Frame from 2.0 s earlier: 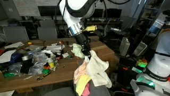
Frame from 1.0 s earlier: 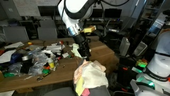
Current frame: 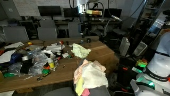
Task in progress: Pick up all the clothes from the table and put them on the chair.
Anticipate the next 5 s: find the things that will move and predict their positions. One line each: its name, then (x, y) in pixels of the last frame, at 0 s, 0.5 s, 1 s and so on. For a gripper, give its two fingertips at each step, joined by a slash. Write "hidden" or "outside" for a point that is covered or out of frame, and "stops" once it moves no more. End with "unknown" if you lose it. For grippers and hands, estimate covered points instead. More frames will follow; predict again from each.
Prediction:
gripper: (90, 36)/(84, 38) (84, 27)/(77, 30) (83, 27)/(76, 30) (82, 33)/(75, 36) (80, 40)/(73, 44) (82, 44)/(76, 49) (83, 45)/(77, 50) (81, 44)/(75, 48) (80, 45)/(74, 49) (81, 46)/(76, 50) (83, 47)/(77, 51)

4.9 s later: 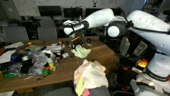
pale green cloth: (81, 51) (81, 51) (81, 51) (81, 51) (81, 51) (78, 49) (74, 46) (71, 43) (73, 43) (77, 44) (89, 47)
gripper: (83, 47)/(77, 51) (82, 47)/(76, 51) (82, 47)/(76, 51) (82, 49)/(78, 51) (80, 49)/(80, 49) (79, 45)/(78, 45) (75, 38)/(74, 38) (72, 35)/(72, 35) (74, 34)/(74, 34) (78, 34)/(78, 34) (89, 35)/(89, 35)

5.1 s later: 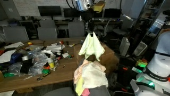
pale green cloth: (92, 47) (92, 50) (91, 54) (93, 59) (93, 62) (93, 63) stops
gripper: (93, 36)/(93, 36) (93, 38)/(93, 38) (92, 44)/(92, 44) (95, 48)/(95, 48) (96, 52)/(96, 52) (97, 57)/(97, 57) (96, 58)/(96, 58) (95, 57)/(95, 58) (93, 52)/(94, 58) (95, 41)/(95, 47) (104, 31)/(100, 35)

